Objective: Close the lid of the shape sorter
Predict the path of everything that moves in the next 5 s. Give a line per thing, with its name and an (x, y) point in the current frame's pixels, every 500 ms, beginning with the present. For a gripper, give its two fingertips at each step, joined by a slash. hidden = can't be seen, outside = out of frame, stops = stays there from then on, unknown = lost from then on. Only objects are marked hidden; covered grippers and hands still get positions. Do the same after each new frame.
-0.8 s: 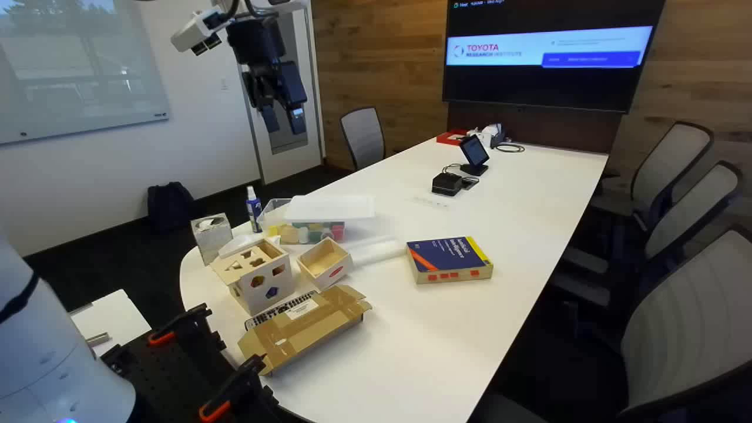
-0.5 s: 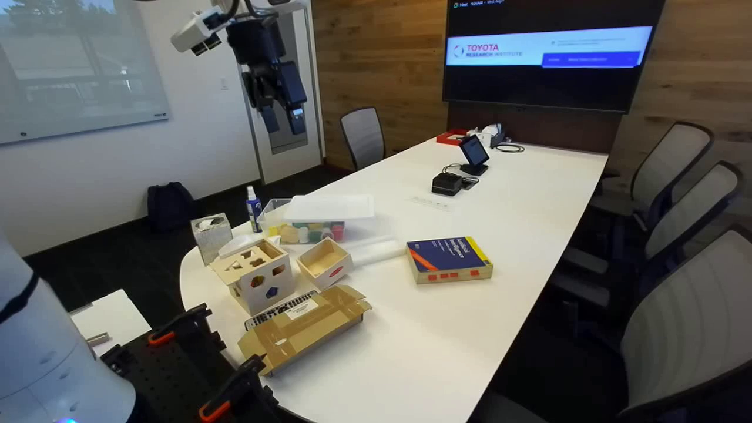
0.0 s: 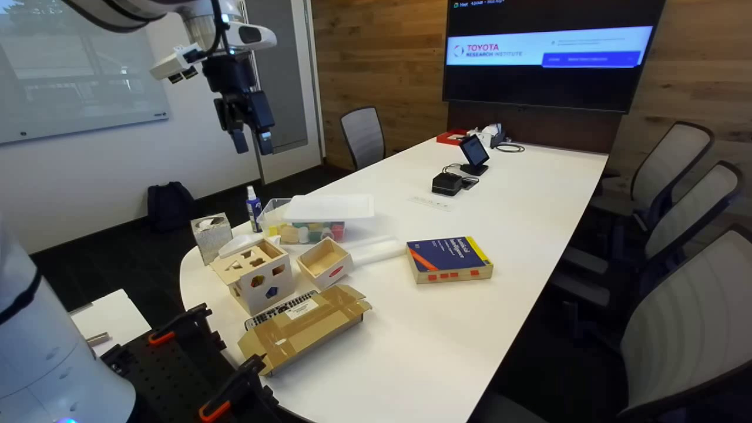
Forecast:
wooden shape sorter box: (256, 275) (256, 275) (256, 275) (256, 275) (256, 275) (256, 275) (261, 273) (269, 270) (276, 266) stops
gripper: (269, 153)/(246, 152) (235, 188)/(217, 183) (242, 225)/(224, 214) (224, 263)/(210, 246) (212, 275)/(203, 256) (212, 284)/(205, 264) (223, 286)/(215, 267) (246, 284)/(234, 267) (261, 281)/(247, 267) (259, 276)/(241, 262) (269, 249)/(247, 238)

